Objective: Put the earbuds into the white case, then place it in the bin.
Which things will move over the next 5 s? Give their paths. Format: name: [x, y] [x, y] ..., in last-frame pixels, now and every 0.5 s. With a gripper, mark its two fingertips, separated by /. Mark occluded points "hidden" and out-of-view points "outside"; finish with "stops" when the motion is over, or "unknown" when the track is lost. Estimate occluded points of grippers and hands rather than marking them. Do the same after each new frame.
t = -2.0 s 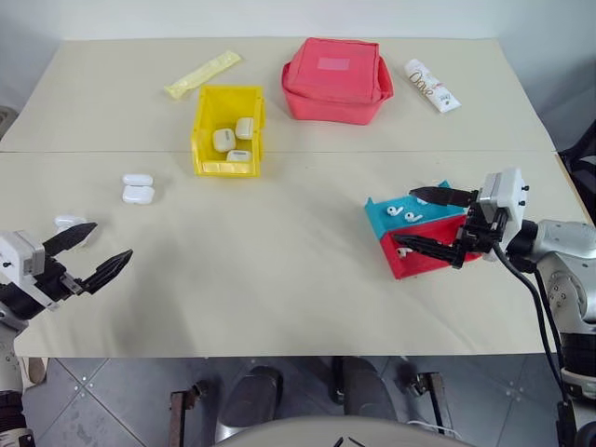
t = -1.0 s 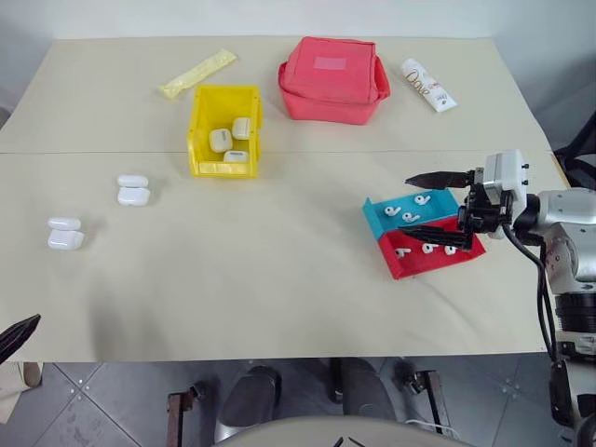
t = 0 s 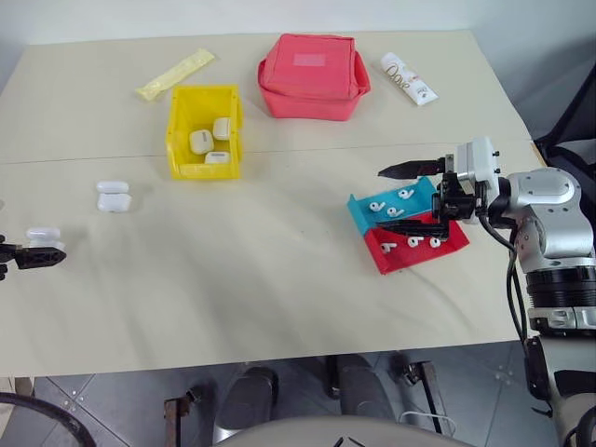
white earbud charging case: [45, 244] [50, 242] [54, 242] [131, 229] [234, 230] [291, 238] [308, 252] [310, 257] [308, 260] stops
white earbud: [414, 241] [417, 242] [416, 242] [421, 243] [426, 244] [429, 245] [429, 245] [429, 245] [429, 245] [429, 245] [425, 242]
white earbud: [376, 207] [379, 207] [379, 207] [383, 207] [387, 208] [392, 209] stops
white earbud: [437, 242] [440, 243] [440, 243] [443, 244] [448, 245] [453, 247] [453, 247] hidden hidden hidden hidden
left gripper: [42, 250]/[66, 255] [52, 243]/[72, 252] [59, 242]/[74, 253] [136, 227]/[149, 245] [238, 222]/[248, 252] [295, 226]/[304, 262] [313, 239]/[320, 276] [314, 243]/[322, 282] [312, 245]/[320, 285] stops
right gripper: [377, 173]/[375, 223] [386, 180]/[382, 231] [393, 179]/[389, 229] [417, 193]/[407, 241] [445, 218]/[425, 262] [455, 233]/[437, 269] [441, 230]/[435, 261] [432, 232]/[429, 254] [428, 234]/[426, 251] [427, 237]/[425, 251] [422, 236]/[420, 245]

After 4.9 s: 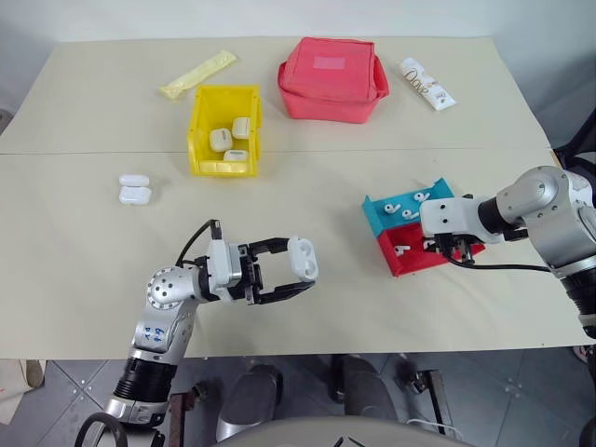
white earbud charging case: [303, 259] [311, 250] [334, 233] [340, 229] [342, 230] [342, 229] [346, 225] [347, 211] [355, 199] [344, 205] [332, 215]
white earbud: [429, 245] [406, 228] [363, 207] [347, 206] [349, 215] [350, 218] [352, 217] [354, 202] [361, 189] [350, 194] [336, 205]
left gripper: [307, 244]/[315, 283] [316, 237]/[323, 275] [338, 221]/[344, 262] [345, 216]/[351, 259] [346, 217]/[351, 260] [346, 216]/[350, 261] [350, 214]/[353, 257] [351, 200]/[356, 242] [359, 189]/[366, 229] [348, 195]/[356, 234] [336, 204]/[345, 243]
right gripper: [426, 240]/[425, 249] [402, 219]/[401, 233] [358, 197]/[354, 213] [344, 197]/[339, 212] [346, 205]/[341, 221] [347, 208]/[342, 223] [353, 194]/[343, 232] [403, 197]/[384, 248] [515, 256]/[478, 300] [498, 217]/[465, 261] [448, 192]/[433, 223]

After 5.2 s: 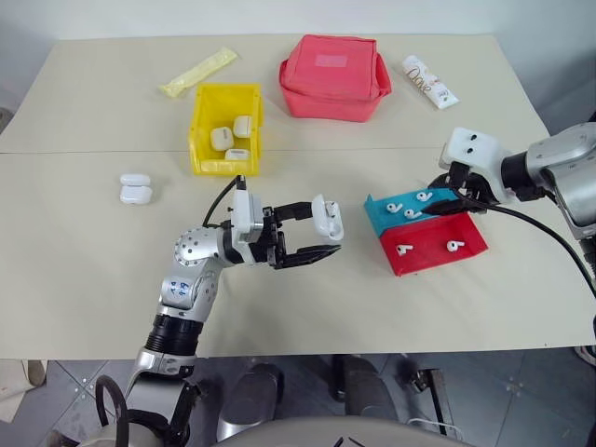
white earbud charging case: [327, 220] [320, 221] [311, 219] [308, 220] [306, 223] [310, 222] [320, 219] [333, 211] [340, 213] [338, 216] [336, 221]
white earbud: [331, 209] [322, 211] [314, 210] [310, 211] [309, 213] [313, 212] [324, 208] [340, 199] [346, 200] [344, 205] [343, 210]
white earbud: [393, 208] [390, 206] [388, 205] [387, 205] [387, 205] [385, 199] [376, 191] [343, 200] [342, 211] [341, 218] [339, 222]
left gripper: [332, 208]/[341, 247] [323, 209]/[332, 248] [315, 208]/[324, 246] [312, 209]/[320, 247] [310, 213]/[320, 250] [314, 212]/[323, 249] [324, 207]/[332, 246] [338, 199]/[344, 239] [344, 201]/[351, 242] [342, 205]/[348, 245] [341, 210]/[346, 249]
right gripper: [428, 186]/[421, 211] [412, 186]/[407, 205] [395, 190]/[391, 208] [385, 193]/[382, 211] [383, 198]/[381, 214] [381, 194]/[380, 205] [371, 185]/[369, 198] [343, 194]/[336, 208] [343, 206]/[335, 217] [342, 213]/[334, 223] [340, 218]/[332, 227]

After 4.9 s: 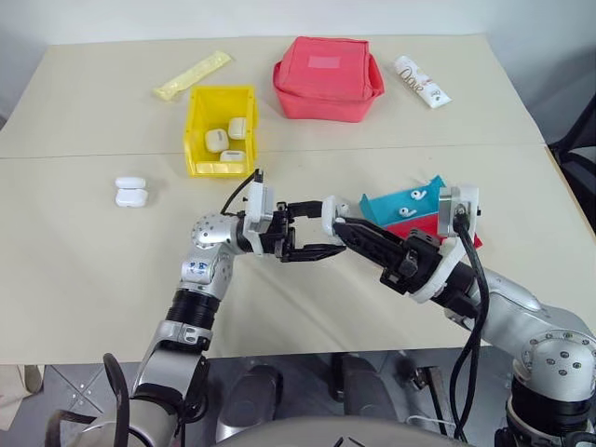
white earbud: [339, 221] [337, 227] [336, 227] [346, 224] [352, 223] [349, 220] [353, 226] [369, 260] [372, 266] stops
right gripper: [340, 217]/[332, 225] [338, 223]/[331, 232] [337, 223]/[330, 232] [345, 218]/[333, 228] [355, 219]/[337, 230] [354, 221]/[338, 234] [355, 225]/[340, 237] [355, 226]/[341, 241] [362, 208]/[347, 227] [359, 185]/[343, 205] [354, 174]/[337, 196]

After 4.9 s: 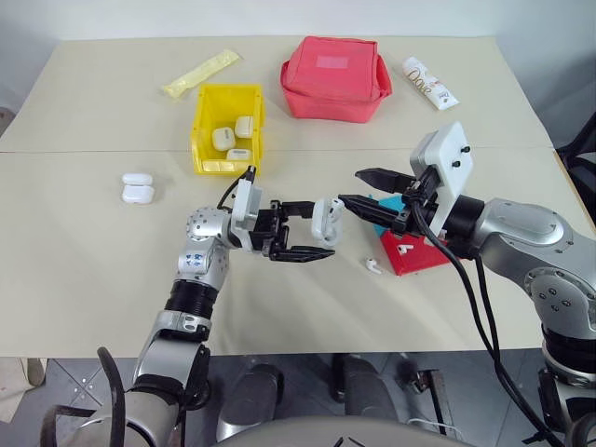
white earbud charging case: [327, 222] [327, 222] [327, 220] [330, 218] [331, 217] [327, 217] [315, 220] [305, 227] [305, 236] [310, 248] [315, 259]
white earbud: [336, 206] [338, 209] [340, 217] [343, 275] [318, 337] stops
left gripper: [332, 210]/[335, 252] [332, 210]/[335, 251] [331, 208]/[336, 250] [335, 205]/[340, 247] [336, 204]/[342, 245] [332, 204]/[338, 244] [320, 209]/[325, 247] [309, 216]/[315, 254] [310, 224]/[316, 263] [314, 234]/[321, 275] [319, 245]/[326, 286]
right gripper: [355, 173]/[337, 196] [351, 175]/[334, 197] [349, 174]/[332, 196] [348, 175]/[331, 198] [365, 163]/[346, 187] [417, 171]/[395, 194] [498, 255]/[475, 276] [523, 270]/[486, 307] [499, 258]/[474, 294] [476, 248]/[465, 274] [460, 235]/[458, 262]

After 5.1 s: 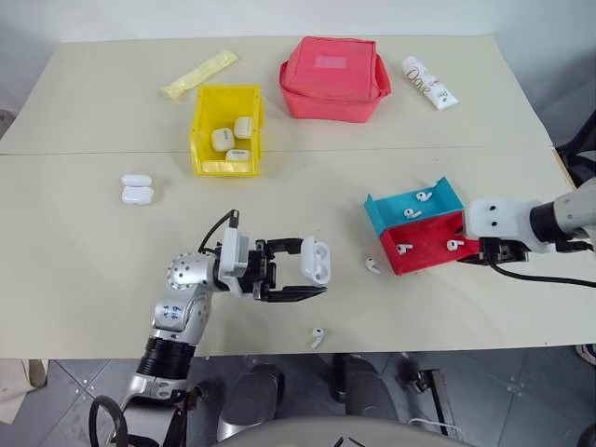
white earbud charging case: [316, 262] [311, 264] [309, 264] [310, 263] [311, 260] [311, 258] [310, 256] [321, 252] [336, 242] [345, 239] [343, 233]
white earbud: [454, 245] [454, 245] [454, 245] [455, 246] [456, 244] [458, 241] [460, 240] [421, 207] [383, 202] [358, 206] [350, 210]
left gripper: [319, 247]/[327, 289] [316, 249]/[323, 291] [314, 250]/[321, 291] [314, 249]/[322, 291] [316, 245]/[323, 287] [316, 244]/[323, 285] [315, 242]/[323, 283] [326, 239]/[333, 279] [341, 228]/[346, 271] [351, 225]/[353, 269] [349, 219]/[351, 264]
right gripper: [456, 233]/[456, 260] [453, 234]/[453, 258] [452, 234]/[453, 258] [453, 241]/[451, 251] [454, 240]/[452, 251] [457, 237]/[455, 247] [457, 237]/[455, 246] [419, 202]/[414, 215] [382, 194]/[375, 207] [357, 199]/[349, 211] [350, 203]/[342, 216]

